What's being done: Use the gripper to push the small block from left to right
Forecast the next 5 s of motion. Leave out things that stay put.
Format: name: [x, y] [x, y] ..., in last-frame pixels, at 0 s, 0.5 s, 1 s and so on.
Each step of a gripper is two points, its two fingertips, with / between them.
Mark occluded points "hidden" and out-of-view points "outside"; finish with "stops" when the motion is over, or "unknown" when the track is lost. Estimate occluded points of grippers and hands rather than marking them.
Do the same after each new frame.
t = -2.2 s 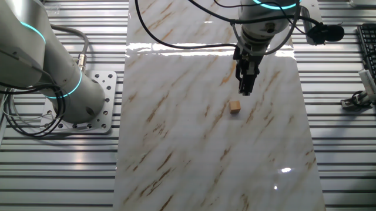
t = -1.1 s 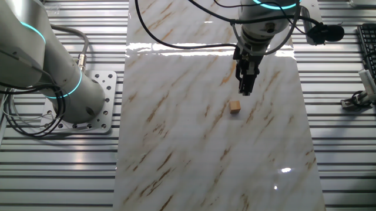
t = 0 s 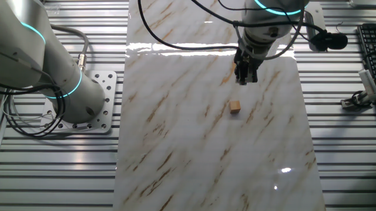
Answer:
gripper: [239, 72]/[239, 83] [240, 78]/[240, 78] [240, 81]/[240, 81] [238, 90]/[238, 90] [237, 100]/[237, 100] [238, 103]/[238, 103] [237, 105]/[237, 105] stops

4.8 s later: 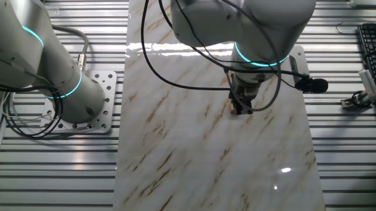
gripper: [237, 106]/[237, 106] [236, 105]/[236, 105] [236, 105]/[236, 105] [236, 105]/[236, 105] [237, 106]/[237, 106] [236, 106]/[236, 106] [236, 106]/[236, 106] [236, 115]/[236, 115] [237, 117]/[237, 117] stops

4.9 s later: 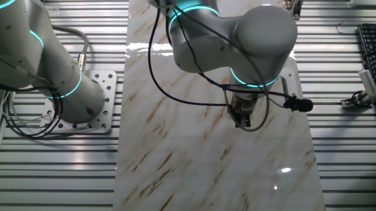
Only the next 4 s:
gripper: [238, 118]/[238, 118] [238, 118]/[238, 118] [236, 116]/[236, 116] [236, 112]/[236, 112] [237, 104]/[237, 104] [237, 98]/[237, 98] [236, 99]/[236, 99] [235, 102]/[235, 102] [233, 101]/[233, 101]

